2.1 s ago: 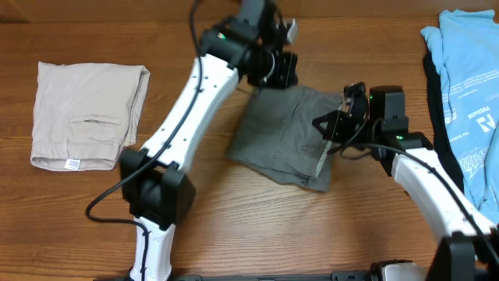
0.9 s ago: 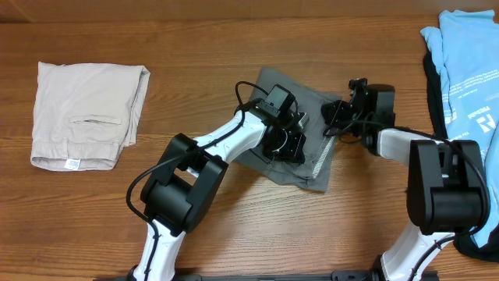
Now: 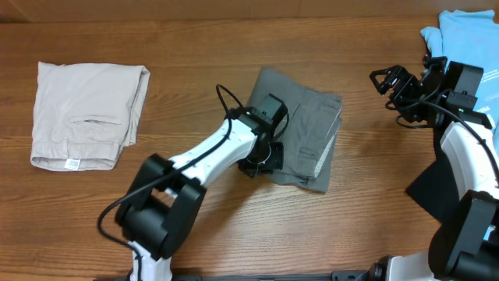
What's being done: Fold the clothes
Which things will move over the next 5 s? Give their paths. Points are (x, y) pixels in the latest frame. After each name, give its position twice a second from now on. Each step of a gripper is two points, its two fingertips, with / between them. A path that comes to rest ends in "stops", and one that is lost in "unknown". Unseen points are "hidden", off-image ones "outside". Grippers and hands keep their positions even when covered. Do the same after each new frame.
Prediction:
folded grey shorts: (289, 130) (287, 122) (267, 116) (267, 116) (267, 116) (267, 116) (267, 116) (267, 119) (239, 112) (166, 86) (123, 86)
robot's left gripper: (271, 172)/(271, 172) (237, 148)/(239, 148) (178, 111)/(194, 106) (238, 126)/(260, 123) (226, 147)/(258, 134) (223, 157)/(255, 142) (232, 156)/(251, 146) (236, 149)/(238, 148) (192, 115)/(194, 115) (135, 94)/(137, 94) (93, 91)/(95, 91)

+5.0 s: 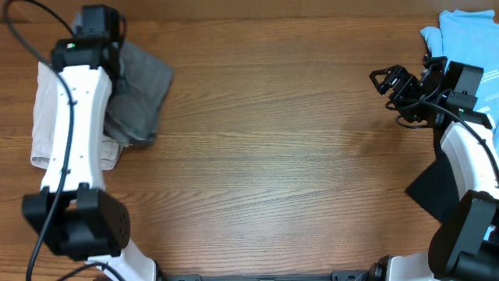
folded grey shorts: (123, 86) (103, 86) (90, 95) (86, 101) stops
robot's left gripper: (93, 91)/(95, 91) (55, 90)/(58, 89) (16, 117)/(60, 98) (67, 103)/(67, 103) (115, 129)/(115, 129) (102, 108)/(102, 108) (44, 126)/(44, 126) (44, 140)/(46, 137) (51, 143)/(51, 143) (54, 103)/(77, 72) (72, 100)/(97, 70)

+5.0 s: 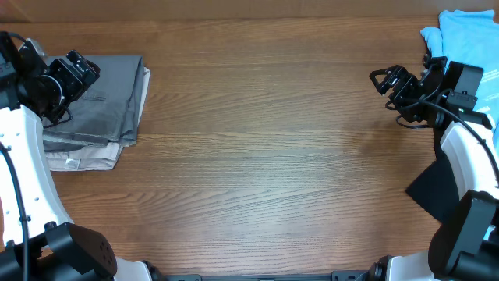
robot's right gripper: (369, 76)/(389, 94) (369, 76)/(389, 94) (369, 76)/(389, 94) (351, 67)/(381, 66) (382, 175)/(426, 137) (379, 191)/(431, 164) (363, 166)/(412, 146) (356, 157)/(399, 146) (345, 161)/(386, 151) stops

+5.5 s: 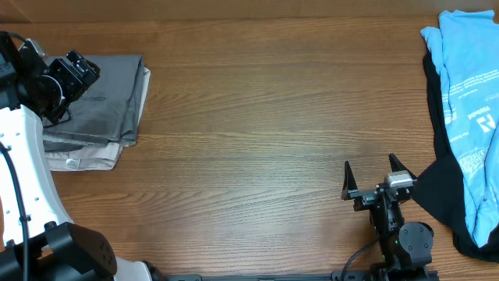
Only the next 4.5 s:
robot's left gripper: (72, 100)/(97, 70) (72, 100)/(97, 70) (87, 82)/(128, 61) (109, 156)/(157, 158) (140, 179)/(179, 179) (126, 159)/(164, 155) (120, 167)/(158, 158) (126, 167)/(168, 164) stops

